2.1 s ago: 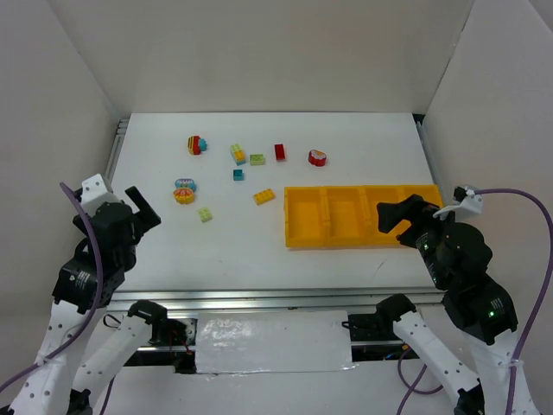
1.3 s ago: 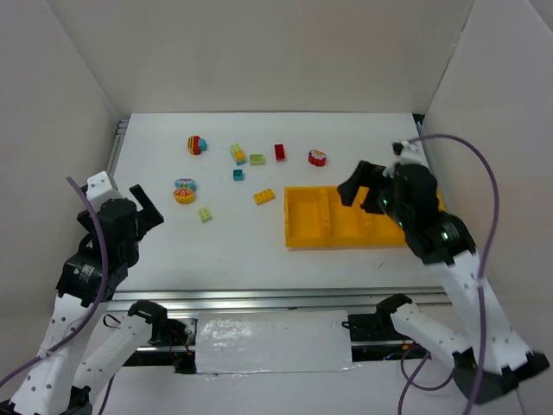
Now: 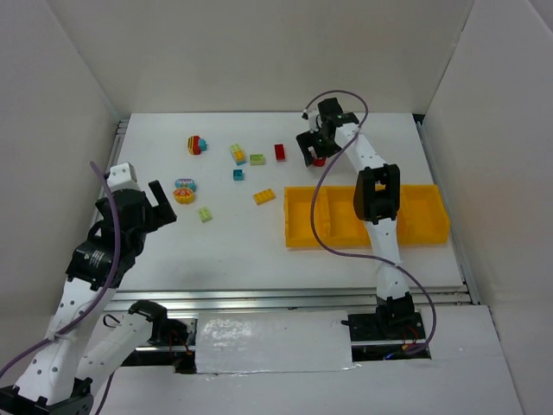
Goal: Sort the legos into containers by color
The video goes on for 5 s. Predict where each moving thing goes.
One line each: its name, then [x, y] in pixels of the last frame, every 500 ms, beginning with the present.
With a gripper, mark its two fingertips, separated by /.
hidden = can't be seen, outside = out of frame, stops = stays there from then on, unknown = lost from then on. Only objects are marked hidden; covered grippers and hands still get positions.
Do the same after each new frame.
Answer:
red rounded lego with printed face: [317, 158] [316, 158] [313, 158] hidden [316, 191] [305, 201] [301, 215] stops
robot's left gripper: [134, 213]/[167, 202] [139, 211]/[172, 202] [141, 211]/[174, 202] [142, 210]/[175, 201] [142, 210]/[175, 202] [141, 210]/[174, 202] [155, 207]/[186, 196] [251, 154]/[275, 149] [279, 149]/[302, 149] [269, 152]/[292, 151] [267, 152]/[285, 151]
robot's right gripper: [307, 166]/[327, 157] [309, 168]/[324, 159] [306, 158]/[318, 152] [346, 119]/[363, 121] [308, 191]/[324, 192] [294, 199]/[321, 199] [305, 189]/[334, 191] [314, 217]/[341, 219] [318, 224]/[343, 222] [319, 228]/[342, 224] [321, 228]/[344, 223]

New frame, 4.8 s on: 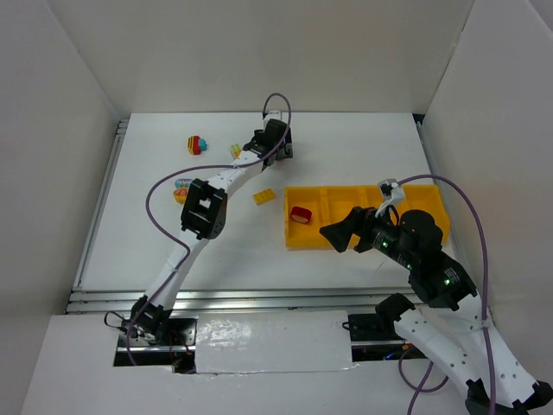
red rectangular lego brick: [280, 152] hidden [277, 109] [295, 141] hidden [302, 209] stops
robot's left gripper: [268, 152]/[287, 151] [274, 153]/[283, 152] [269, 136]/[279, 135] [294, 174]/[306, 175] [299, 197]/[310, 199] [293, 196]/[314, 199] [219, 156]/[247, 149] [190, 140]/[215, 138] [186, 136]/[210, 135] [180, 147]/[203, 145] [185, 148]/[203, 147]
robot's right gripper: [321, 228]/[343, 224] [322, 229]/[345, 224] [321, 228]/[345, 223] [333, 220]/[358, 217] [337, 226]/[363, 225] [337, 227]/[363, 226] [333, 231]/[359, 229] [320, 238]/[343, 235] [316, 241]/[339, 236] [315, 241]/[337, 235] [312, 239]/[335, 233]

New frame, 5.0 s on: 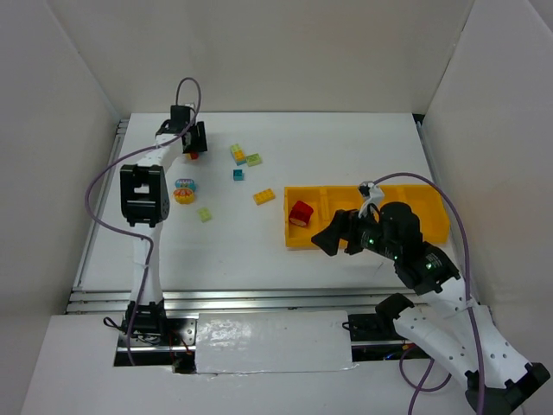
yellow lego with black stripes: [188, 150] [221, 158] [254, 223] [273, 223] [275, 225] [288, 233] [288, 253] stops
red long lego piece: [194, 150] [228, 158] [260, 226] [278, 230] [279, 232] [290, 240] [293, 259] stops
small teal square lego: hidden [234, 164] [263, 234] [284, 236] hidden [295, 249] [298, 267] stops
robot's left gripper: [185, 149]/[203, 148] [219, 147]/[239, 152] [246, 214]/[260, 228] [277, 225]/[288, 246] [282, 222]/[292, 245] [270, 207]/[290, 232] [279, 238]/[287, 266] [289, 258]/[291, 271] stops
robot's right gripper: [312, 238]/[335, 233] [323, 207]/[344, 211] [294, 201]/[308, 208] [278, 223]/[295, 229] [279, 229]/[285, 232] [288, 227]/[294, 224] [294, 261]/[293, 248] [294, 266]/[292, 253] [293, 266]/[291, 254] [293, 264]/[290, 252] [292, 265]/[287, 243]

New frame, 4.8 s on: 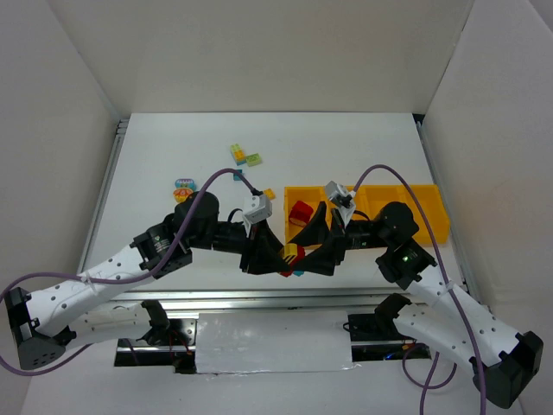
yellow lego with black stripes: [289, 254] [284, 250] [279, 246] [263, 221] [253, 215] [258, 223] [268, 232] [276, 240] [275, 240] [270, 237] [266, 232]
red long lego piece: [293, 261] [290, 257] [286, 252] [270, 226] [260, 220] [265, 228] [275, 238] [283, 246] [284, 246] [290, 232] [303, 200]
small teal square lego: [297, 270] [297, 264] [295, 257] [308, 220] hidden hidden [339, 223] hidden hidden hidden [339, 223]
robot's left gripper: [290, 256]/[291, 268] [285, 250]/[286, 263] [282, 247]/[285, 259] [264, 223]/[271, 232] [251, 217]/[260, 223] [249, 221]/[259, 228] [272, 240]/[276, 250] [279, 242]/[282, 253] [279, 242]/[281, 252] [270, 239]/[273, 250] [267, 235]/[272, 244]
robot's right gripper: [292, 265]/[287, 244] [294, 263]/[290, 245] [291, 261]/[289, 249] [296, 231]/[301, 226] [351, 200]/[361, 206] [335, 200]/[359, 211] [299, 227]/[301, 213] [290, 251]/[284, 231] [285, 246]/[283, 236] [294, 239]/[294, 230] [310, 193]/[319, 194]

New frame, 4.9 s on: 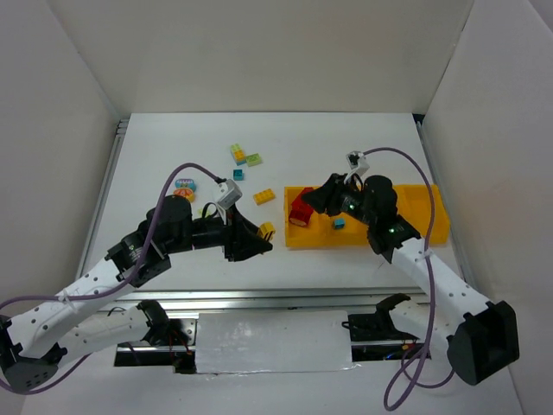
yellow lego with black stripes: [266, 233] [265, 232] [266, 234] [273, 241] [278, 244] [302, 231] [334, 213] [365, 199] [381, 202] [378, 207] hidden
red long lego piece: [302, 199] [307, 205] [310, 211] [312, 214] hidden hidden hidden [312, 214] stops
robot's left gripper: [267, 235]/[272, 245] [265, 235]/[270, 244] [265, 235]/[271, 244] [276, 245]/[279, 254] [281, 246]/[284, 256] [280, 240]/[286, 261] [245, 223]/[270, 231] [219, 221]/[248, 224] [198, 222]/[228, 218] [191, 206]/[219, 197] [232, 189]/[255, 191]
robot's right gripper: [303, 196]/[310, 195] [310, 192]/[319, 195] [295, 187]/[319, 193] [291, 223]/[295, 206] [281, 250]/[276, 234] [278, 243]/[276, 234] [298, 207]/[305, 207] [374, 187]/[383, 195] [384, 185]/[404, 205] [348, 178]/[372, 193] [319, 209]/[344, 213]

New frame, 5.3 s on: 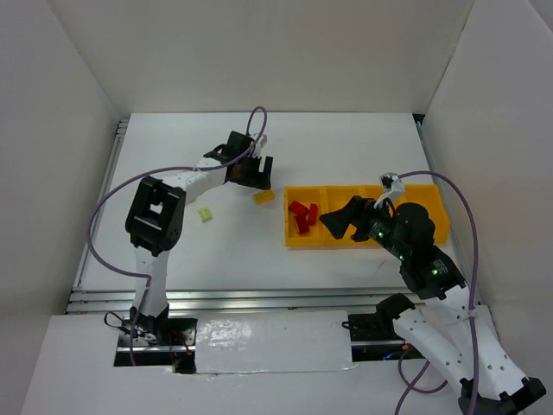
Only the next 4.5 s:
yellow rectangular lego brick: [264, 196] [266, 197] [267, 195] [275, 205] [284, 216] [291, 220] [295, 223] [338, 210] [375, 206] [383, 215]
robot's left gripper: [248, 182]/[269, 187] [256, 191]/[274, 196] [256, 195]/[269, 199] [254, 197]/[263, 199] [266, 211]/[274, 217] [283, 221]/[289, 229] [289, 225]/[294, 233] [255, 208]/[281, 219] [194, 211]/[222, 204] [165, 215]/[190, 199]
robot's right gripper: [321, 216]/[344, 215] [319, 222]/[341, 219] [318, 226]/[340, 223] [317, 227]/[339, 224] [313, 210]/[333, 217] [294, 216]/[309, 224] [290, 221]/[294, 223] [338, 205]/[343, 210] [386, 195]/[391, 202] [377, 185]/[395, 207]

